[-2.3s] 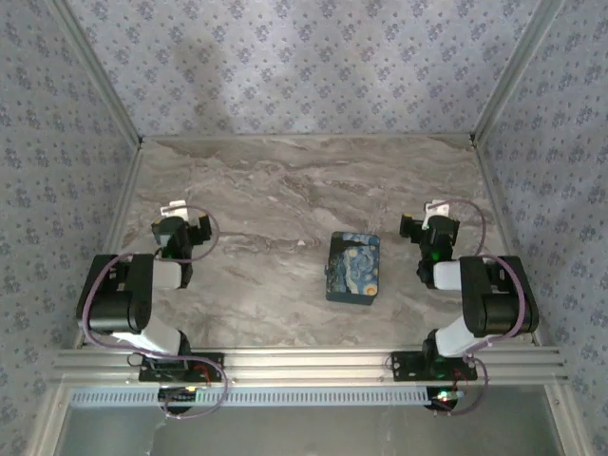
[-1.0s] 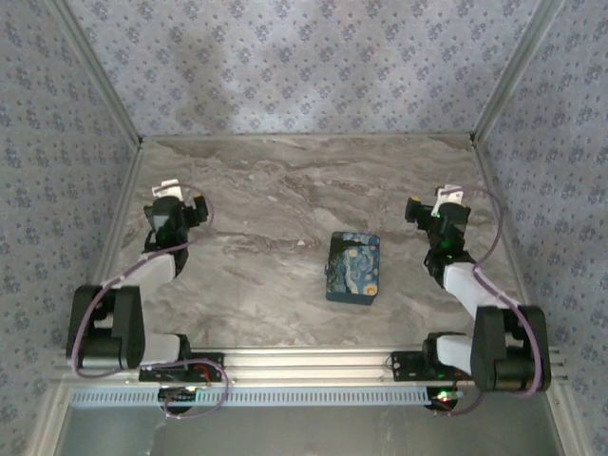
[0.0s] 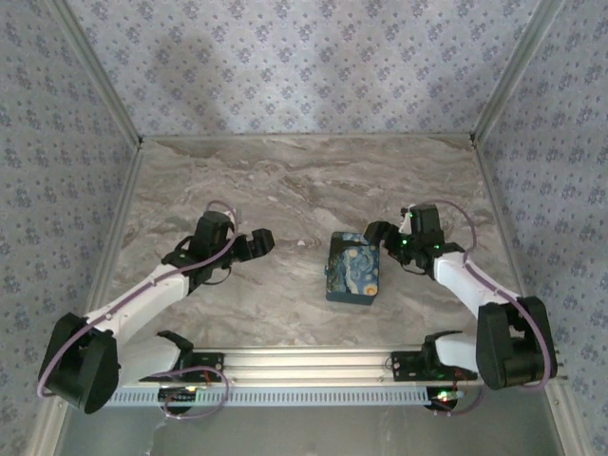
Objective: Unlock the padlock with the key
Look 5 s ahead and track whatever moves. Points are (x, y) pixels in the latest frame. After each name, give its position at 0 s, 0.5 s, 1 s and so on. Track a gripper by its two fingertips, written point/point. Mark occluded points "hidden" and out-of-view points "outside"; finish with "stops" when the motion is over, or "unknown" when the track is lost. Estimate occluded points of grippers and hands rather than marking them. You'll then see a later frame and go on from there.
blue Starry Night tin box: (352, 268) (341, 265) (336, 263) (336, 263) (334, 260) (331, 254) (331, 250) (333, 248) (327, 238) (322, 229) (320, 227)
robot's left gripper: (244, 247)/(270, 238) (249, 251)/(274, 243) (267, 230)/(291, 223) (294, 216)/(316, 212) (312, 231)/(331, 229) (304, 242)/(323, 239) (301, 244)/(319, 240) (302, 244)/(319, 240) (297, 241)/(312, 236) (289, 227)/(304, 221) (282, 228)/(299, 222)
robot's right gripper: (366, 234)/(384, 246) (330, 219)/(349, 228) (349, 229)/(374, 236) (361, 277)/(382, 286) (351, 276)/(368, 286) (350, 253)/(366, 263) (350, 235)/(366, 244) (354, 238)/(368, 246) (348, 225)/(360, 231) (339, 214)/(351, 220) (337, 214)/(354, 222)

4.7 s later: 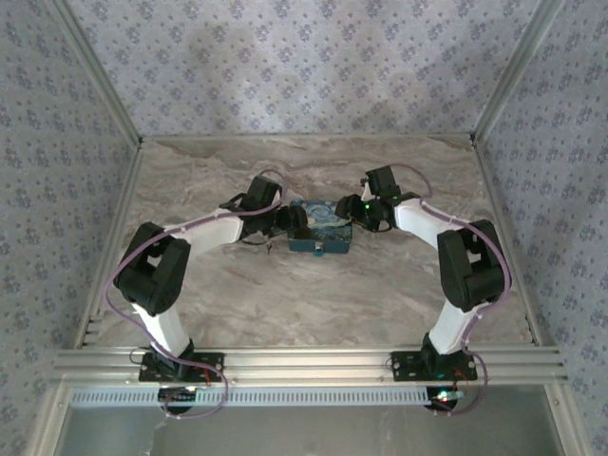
small metal key: (269, 246) (269, 246) (269, 246) (269, 246) (269, 246) (269, 246) hidden hidden (319, 214) (325, 214) (327, 211)
robot's left gripper: (289, 227)/(305, 221) (282, 227)/(299, 221) (273, 235)/(290, 228) (257, 245)/(271, 240) (262, 243)/(271, 241) (267, 242)/(267, 242) (266, 227)/(266, 227) (295, 206)/(295, 206) (317, 211)/(317, 211) (322, 212)/(322, 212) (310, 206)/(323, 208)
robot's right gripper: (338, 213)/(351, 219) (340, 213)/(358, 221) (352, 220)/(371, 224) (357, 234)/(377, 237) (360, 242)/(380, 244) (361, 242)/(381, 245) (358, 236)/(377, 239) (339, 220)/(349, 222) (328, 205)/(334, 207) (328, 204)/(330, 205) (333, 195)/(334, 195)

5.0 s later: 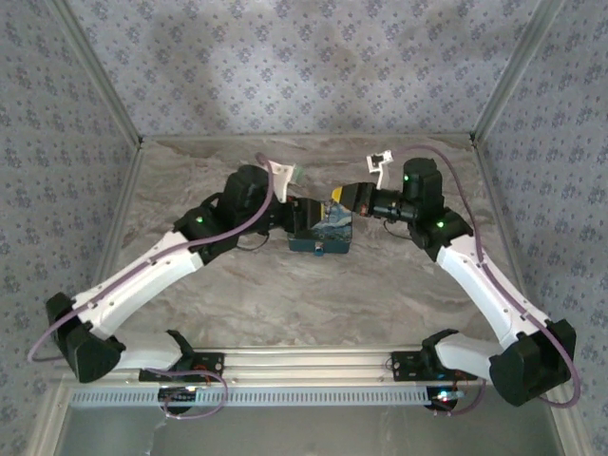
small metal key: (327, 211) (327, 217) (327, 222) (329, 223) (328, 222) (329, 222) (330, 221) (332, 219) stops
robot's left gripper: (310, 206)/(322, 208) (313, 210)/(320, 212) (322, 219)/(325, 221) (324, 221)/(327, 223) (319, 220)/(323, 222) (326, 227)/(326, 227) (327, 222)/(327, 222) (329, 216)/(329, 216) (322, 214)/(326, 215) (323, 218)/(327, 219) (327, 221)/(327, 221)
robot's right gripper: (333, 194)/(334, 194) (330, 207)/(330, 207) (325, 213)/(325, 213) (324, 215)/(324, 215) (327, 213)/(327, 213) (324, 215)/(324, 215) (329, 209)/(333, 207) (325, 205)/(326, 205) stops

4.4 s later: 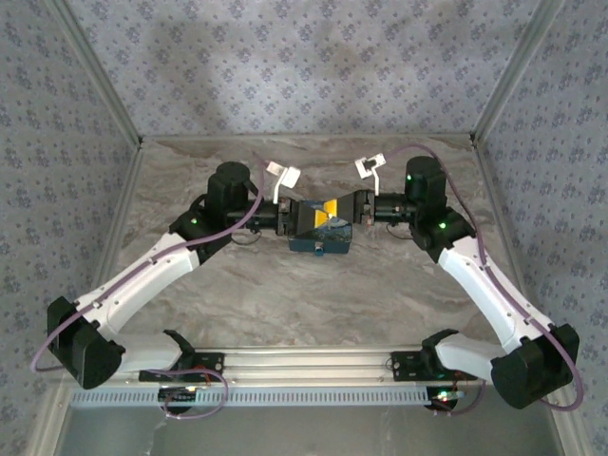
small metal key: (330, 216) (330, 215) (330, 214) (330, 214) (322, 208) (314, 203) hidden hidden hidden hidden (331, 199)
robot's left gripper: (322, 216)/(326, 218) (327, 220)/(327, 221) (328, 216)/(328, 216) (328, 213)/(328, 213) (327, 212)/(327, 212) (306, 201)/(313, 200) (311, 193)/(322, 191) (318, 202)/(331, 199) (323, 196)/(335, 192) (332, 193)/(335, 192) (331, 191)/(331, 191)
robot's right gripper: (325, 207)/(325, 207) (324, 208)/(324, 208) (329, 205)/(332, 204) (328, 206)/(330, 206) (329, 205)/(329, 205) (334, 208)/(334, 208) (334, 206)/(335, 205) (337, 202)/(337, 201) (335, 203)/(335, 202) (331, 203)/(331, 203) (328, 204)/(343, 195)

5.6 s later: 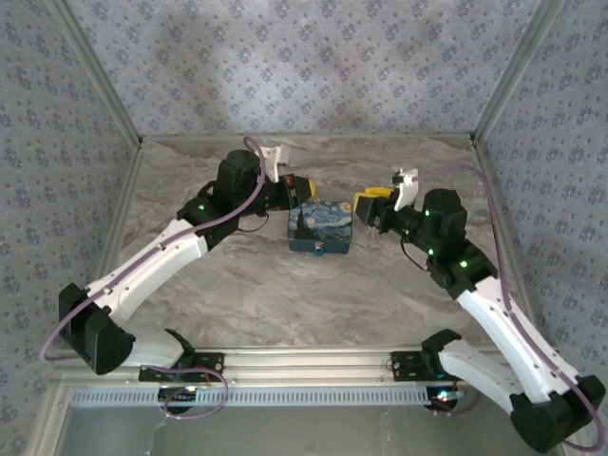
small metal key: (315, 199) (327, 199) (329, 199) (331, 199) (332, 198) (333, 198) (333, 198) (333, 198) (335, 197) hidden hidden
robot's left gripper: (314, 186)/(314, 186) (325, 187)/(325, 187) (331, 191)/(331, 191) (331, 190)/(331, 190) (331, 188)/(331, 188) (317, 188)/(325, 188) (327, 194)/(330, 194) (330, 194)/(330, 194) (323, 193)/(333, 194) (300, 222)/(315, 221) (286, 251)/(303, 250)
robot's right gripper: (355, 196)/(366, 192) (338, 195)/(341, 193) (333, 198)/(335, 196) (332, 201)/(332, 200) (330, 200)/(330, 200) (332, 201)/(332, 201) (333, 200)/(333, 200) (333, 201)/(334, 201) (335, 203)/(335, 203) (360, 196)/(360, 196) (379, 198)/(380, 198)

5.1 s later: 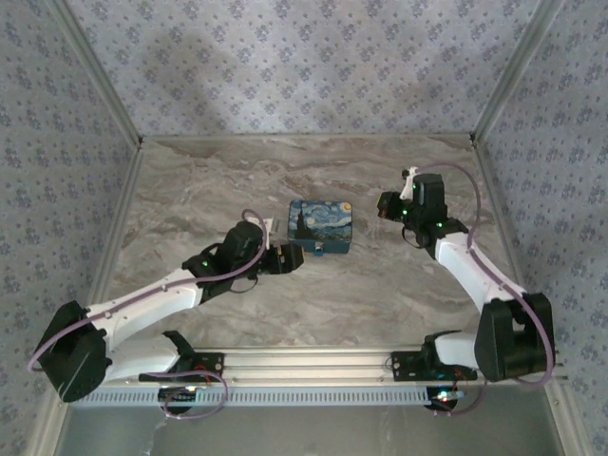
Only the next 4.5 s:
blue Starry Night tin box: (320, 227) (320, 227) (320, 227) (316, 230) (316, 230) (316, 230) (309, 228) (303, 228) stops
robot's left gripper: (284, 255)/(302, 254) (281, 260)/(299, 257) (281, 262)/(300, 259) (282, 260)/(301, 256) (282, 250)/(297, 246) (286, 247)/(296, 244) (278, 242)/(288, 238) (265, 246)/(284, 240) (270, 261)/(292, 256) (291, 253)/(312, 252)
robot's right gripper: (381, 199)/(381, 199) (371, 190)/(372, 190) (352, 196)/(353, 196) (346, 197)/(346, 197) (354, 196)/(355, 196) (353, 201)/(354, 201) (347, 202)/(347, 202) (341, 203)/(342, 203) stops

